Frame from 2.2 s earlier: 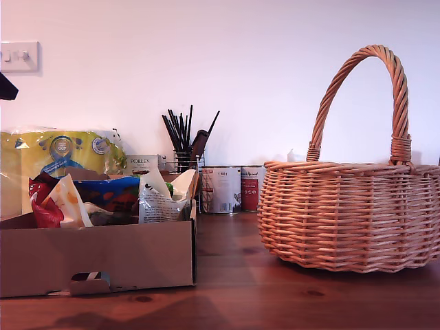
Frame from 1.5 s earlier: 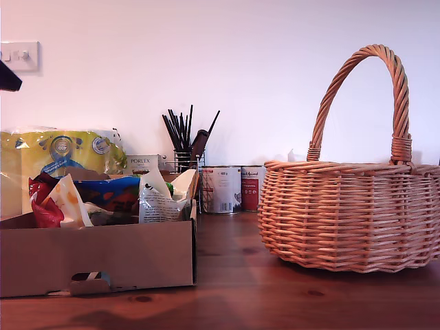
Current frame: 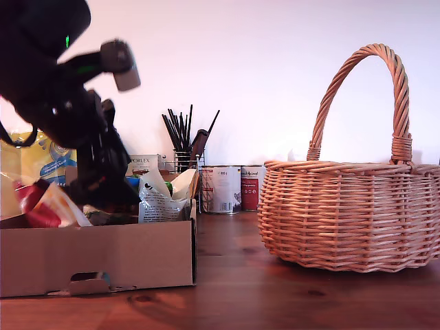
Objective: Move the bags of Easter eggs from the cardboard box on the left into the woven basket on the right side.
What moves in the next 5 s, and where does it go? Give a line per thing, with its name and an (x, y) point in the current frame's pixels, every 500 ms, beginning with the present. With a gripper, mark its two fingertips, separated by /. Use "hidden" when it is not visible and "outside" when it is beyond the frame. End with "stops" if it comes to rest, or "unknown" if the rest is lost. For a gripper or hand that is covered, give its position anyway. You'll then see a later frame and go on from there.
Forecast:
blue Easter egg bag: (95, 202) (79, 205) (68, 206) (66, 206) (67, 205) (72, 194) (89, 115) (173, 67) (263, 72) (309, 110) (321, 138)
white Easter egg bag: (165, 209) (151, 209) (142, 210) (143, 210) (145, 210) (145, 210) (148, 209) stops
red and cream Easter egg bag: (55, 220) (44, 221) (33, 222) stops
cardboard box: (98, 239) (94, 239) (89, 239) stops
left gripper: (118, 214)/(140, 201) (107, 230)/(126, 215) (95, 233)/(114, 219) (85, 226)/(100, 214) (86, 222)/(93, 215) (93, 208)/(97, 203) (105, 127)/(109, 122) (189, 79)/(192, 73) (277, 85)/(280, 79) (320, 121)/(323, 116) (331, 141)/(334, 136)

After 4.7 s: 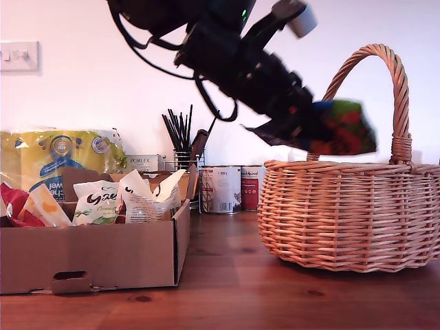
blue Easter egg bag: (322, 129) (320, 144) (319, 158) (316, 156) (320, 180) stops
woven basket: (354, 199) (352, 199) (349, 199) (344, 198) (351, 199) stops
left gripper: (333, 140)/(335, 135) (329, 142)/(333, 137) (326, 142)/(330, 138) (324, 134)/(338, 76) (362, 141)/(376, 60) (269, 68)/(272, 34) (193, 79)/(194, 69) (129, 148)/(133, 144) (147, 190)/(149, 178) (165, 232)/(165, 213) (164, 231)/(165, 217)

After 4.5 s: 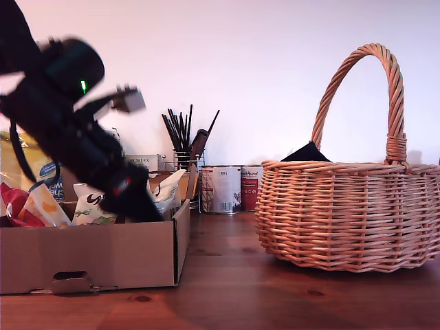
white Easter egg bag: (151, 208) (154, 204) (157, 200) (159, 159) (203, 84) (273, 72) (307, 91) (318, 110) (329, 130) (327, 184) (326, 196)
left gripper: (165, 232)/(165, 213) (164, 231)/(165, 217) (163, 229)/(165, 220) (163, 186)/(166, 180) (210, 110)/(213, 105) (276, 97)/(279, 92) (305, 109)/(307, 100) (314, 119)/(314, 103) (323, 128)/(322, 106) (326, 132)/(324, 112) (270, 118)/(274, 111)

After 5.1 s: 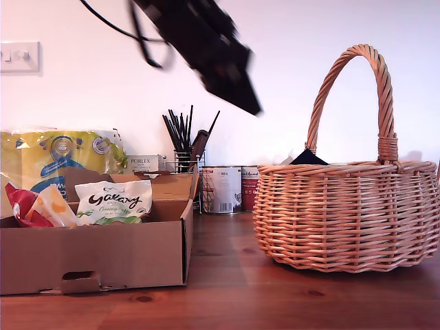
red and cream Easter egg bag: (43, 221) (43, 221) (43, 221) (43, 221) (43, 221) (43, 222) (45, 222) (47, 223) (48, 223) (50, 223) (53, 224)
left gripper: (256, 115)/(262, 111) (145, 127)/(155, 121) (35, 139)/(49, 131) (10, 159)/(48, 130) (4, 179)/(51, 146) (4, 182)/(52, 151) (14, 186)/(65, 157) (24, 190)/(77, 164) (29, 208)/(82, 187) (35, 226)/(86, 209) (42, 240)/(86, 226)
right gripper: outside outside (424, 27)/(433, 37) (413, 31)/(422, 42) (405, 18)/(413, 31) (400, 10)/(408, 23) (402, 13)/(410, 26) (404, 16)/(412, 30) stops

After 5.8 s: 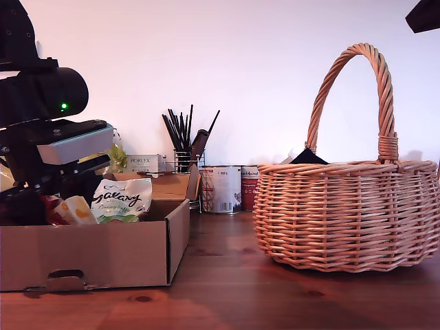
red and cream Easter egg bag: (63, 229) (71, 223) (81, 179) (149, 144) (217, 110) (283, 66) (308, 86) (320, 102) (333, 109) (350, 127) (358, 138)
left gripper: (58, 249)/(74, 241) (64, 244)/(74, 239) (77, 203)/(85, 196) (151, 168)/(157, 162) (224, 134)/(228, 128) (298, 82)/(300, 76) (326, 104)/(328, 99) (339, 123)/(342, 117) (353, 125)/(355, 119) (365, 125)/(367, 118) (369, 109)/(373, 103)

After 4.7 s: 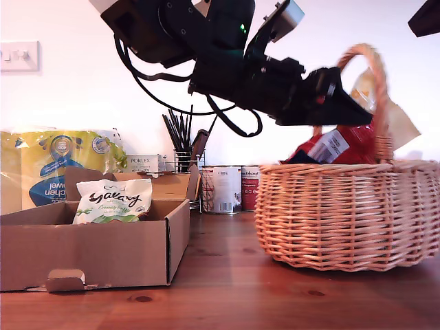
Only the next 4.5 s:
red and cream Easter egg bag: (357, 136) (359, 139) (365, 142) (371, 143) stops
left gripper: (369, 123)/(373, 116) (369, 100)/(373, 93) (318, 108)/(327, 99) (273, 124)/(281, 117) (223, 124)/(227, 120) (144, 116)/(149, 112) (75, 125)/(79, 121) (76, 128)/(80, 125) (85, 150)/(89, 146) (95, 172)/(99, 168)
right gripper: (408, 23)/(417, 36) (408, 23)/(417, 36) (408, 23)/(417, 36) (408, 23)/(417, 36) (409, 25)/(418, 38) (409, 36)/(417, 49) (405, 47)/(414, 60) stops

